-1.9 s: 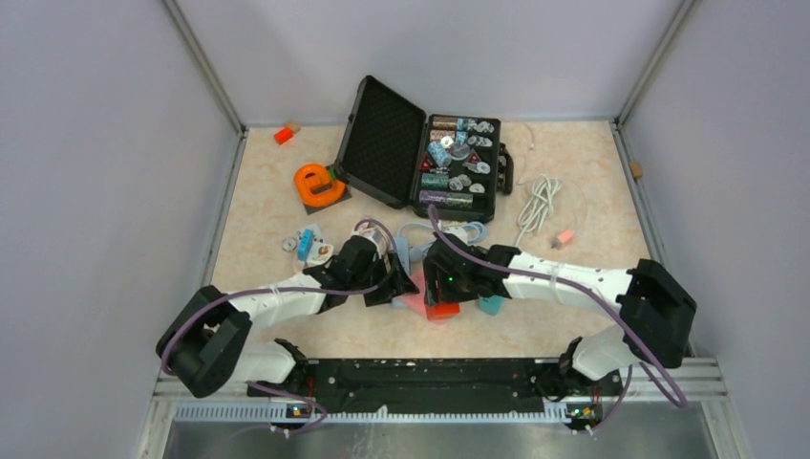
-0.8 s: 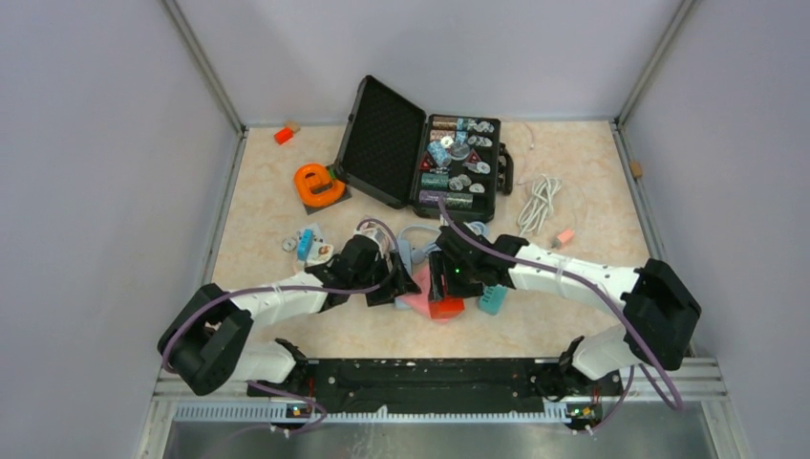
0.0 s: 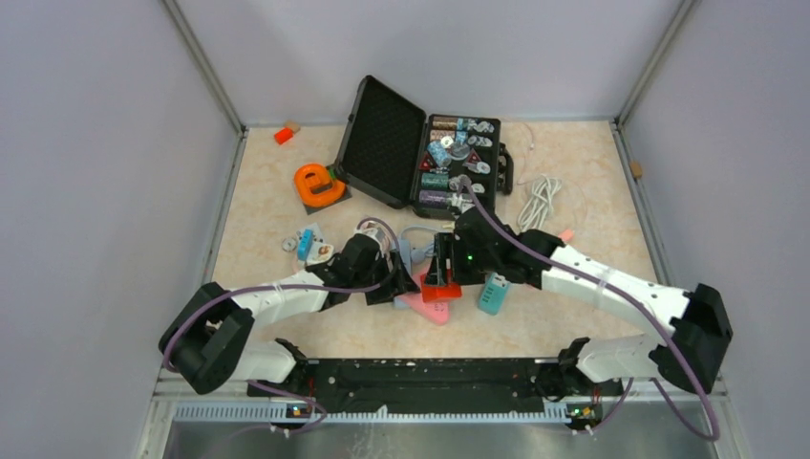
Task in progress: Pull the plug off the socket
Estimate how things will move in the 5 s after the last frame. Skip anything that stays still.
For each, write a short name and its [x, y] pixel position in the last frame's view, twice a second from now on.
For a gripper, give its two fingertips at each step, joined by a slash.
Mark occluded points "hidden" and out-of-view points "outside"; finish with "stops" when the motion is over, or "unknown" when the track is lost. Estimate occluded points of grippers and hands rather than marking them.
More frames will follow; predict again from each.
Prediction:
red cube plug adapter: [440, 287] [495, 285] [524, 296] [525, 304] [521, 320] [518, 333] stops
robot's left gripper: [395, 298]/[416, 291] [385, 290]/[415, 284] [380, 274]/[411, 270] [378, 274]/[409, 269] [377, 275]/[408, 270] [375, 277]/[406, 272] [380, 273]/[400, 269] [386, 269]/[398, 266] stops
robot's right gripper: [427, 281]/[449, 280] [484, 276]/[508, 280] [517, 287]/[540, 297] [516, 293]/[539, 305] [516, 286]/[546, 302] [489, 273]/[517, 283] [446, 280]/[464, 285] [437, 287]/[451, 291] [434, 288]/[449, 293] [426, 291]/[442, 296] [422, 294]/[433, 300]

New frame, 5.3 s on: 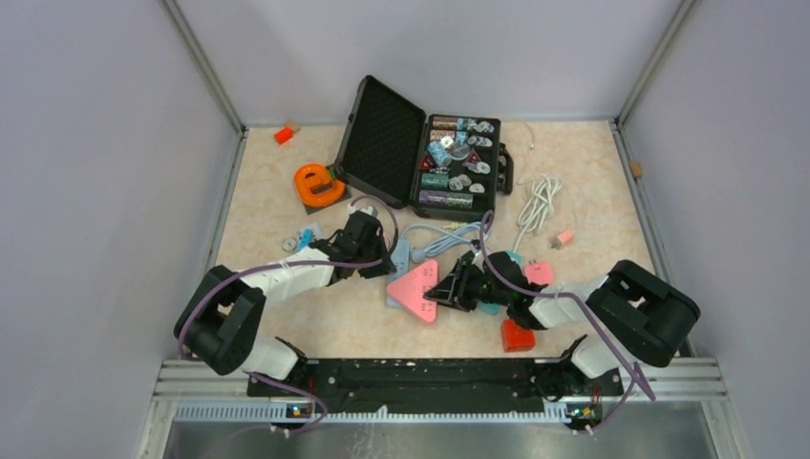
robot's right gripper: [425, 295]/[432, 299] [422, 294]/[428, 299] [415, 293]/[419, 297] [418, 296]/[422, 299] [415, 298]/[423, 302] [414, 294]/[418, 298] [413, 295]/[417, 299] [414, 297]/[418, 299] [412, 295]/[416, 299] [416, 298]/[420, 300] [411, 282]/[412, 283]

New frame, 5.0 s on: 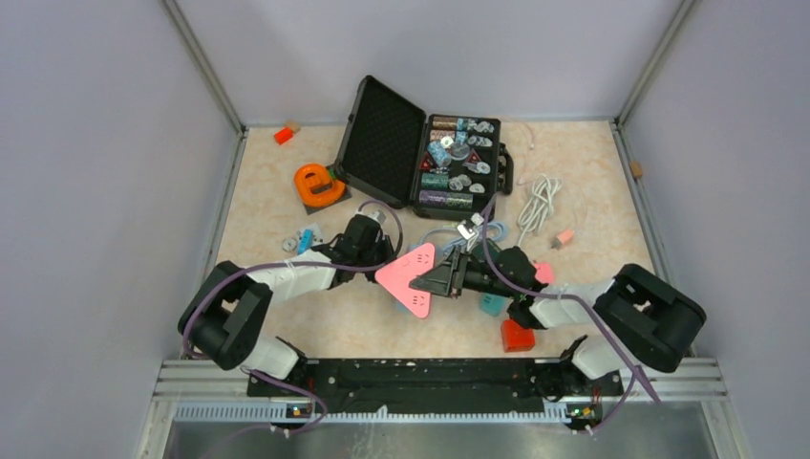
pink triangular socket adapter: [409, 279] [430, 280] [453, 291] [443, 300] [448, 305] [451, 306] stops
robot's left gripper: [402, 278]/[406, 277] [401, 278]/[407, 276] [392, 272]/[413, 268] [361, 249]/[397, 244] [337, 237]/[375, 230] [311, 239]/[349, 227] [283, 241]/[319, 223] [271, 241]/[298, 216] [284, 246]/[312, 224] [289, 243]/[306, 224] [299, 264]/[309, 253]
robot's right gripper: [410, 282]/[412, 283] [428, 283]/[432, 283] [454, 292]/[461, 295] [441, 302]/[448, 305] [448, 301]/[468, 309] [457, 290]/[479, 297] [427, 267]/[449, 271] [374, 253]/[392, 255] [348, 254]/[366, 254] [354, 265]/[369, 265] [352, 264]/[366, 265]

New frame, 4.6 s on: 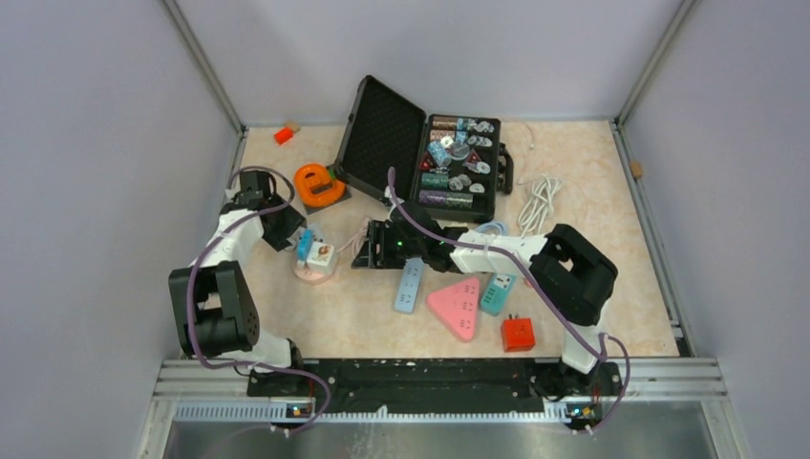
bright blue plug: [305, 245] [316, 259] [334, 270] [335, 271] [336, 271] [338, 271] [340, 270] [341, 269] [349, 264] [367, 257] [384, 249]
round pink socket: [315, 264] [325, 276] [340, 289] stops
white cube plug adapter: [321, 256] [333, 266] [352, 275] stops
small grey-white plug: [302, 259] [315, 273] [334, 284] stops
robot's left gripper: [291, 242]/[304, 226] [304, 269]/[314, 257] [309, 276]/[321, 262] [297, 269]/[313, 252] [311, 284]/[324, 272] [322, 293]/[330, 284] [327, 292]/[334, 283] [327, 292]/[334, 284] [327, 290]/[334, 283] [324, 286]/[336, 271] [315, 267]/[337, 245]
robot's right gripper: [353, 265]/[368, 266] [353, 265]/[367, 265] [364, 267]/[382, 265] [331, 262]/[352, 256] [336, 268]/[340, 266] [338, 268]/[340, 267] [340, 267]/[342, 267] [340, 266]/[343, 266] [336, 248]/[339, 248] [366, 227]/[369, 226] [395, 227]/[398, 227]

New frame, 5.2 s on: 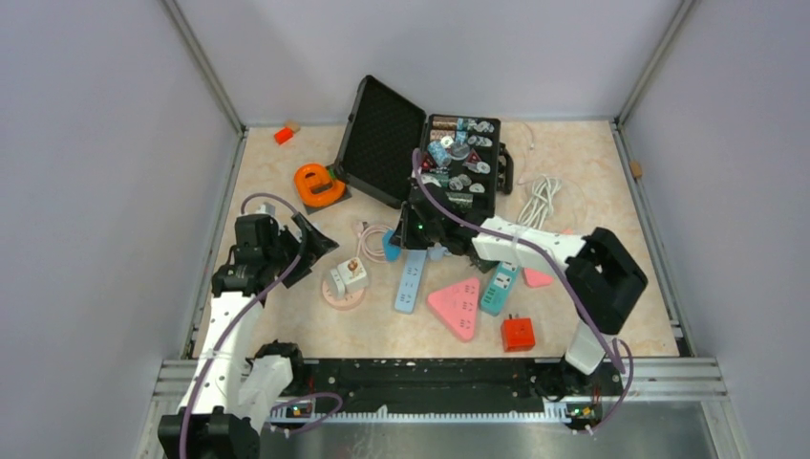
bright blue plug: [391, 246] [383, 269] [383, 276] stops
robot's left gripper: [311, 267]/[335, 244] [304, 269]/[330, 246] [304, 271]/[331, 250] [316, 276]/[344, 259] [318, 282]/[338, 269] [324, 285]/[334, 277] [315, 287]/[325, 279] [314, 280]/[334, 265] [319, 283]/[332, 274] [327, 284]/[330, 283] [326, 284]/[329, 282]
robot's right gripper: [393, 242]/[395, 242] [381, 263]/[385, 263] [378, 262]/[398, 261] [371, 251]/[389, 249] [362, 266]/[371, 265] [363, 267]/[370, 266] [363, 266]/[370, 265] [361, 265]/[368, 264] [360, 265]/[367, 264] stops

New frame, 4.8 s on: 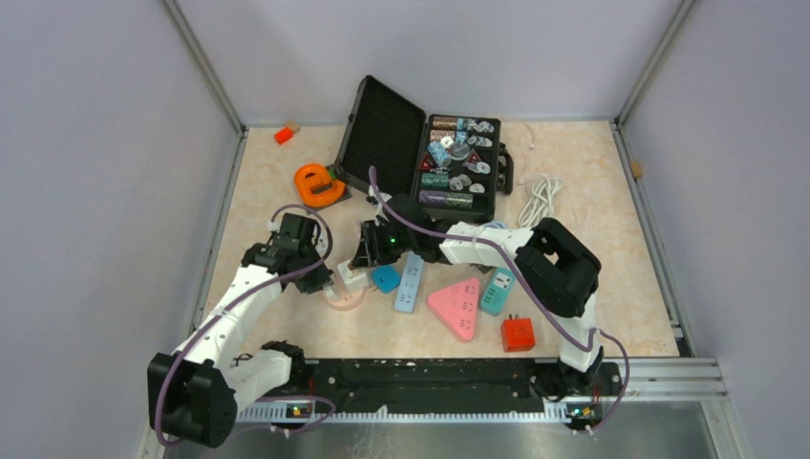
robot's right gripper: [354, 266]/[363, 264] [349, 270]/[359, 266] [349, 273]/[359, 268] [349, 271]/[358, 267] [346, 272]/[356, 268] [346, 274]/[353, 271] [363, 306]/[370, 302] [371, 302]/[390, 293] [346, 276]/[370, 266] [342, 277]/[367, 264] [345, 279]/[363, 269]

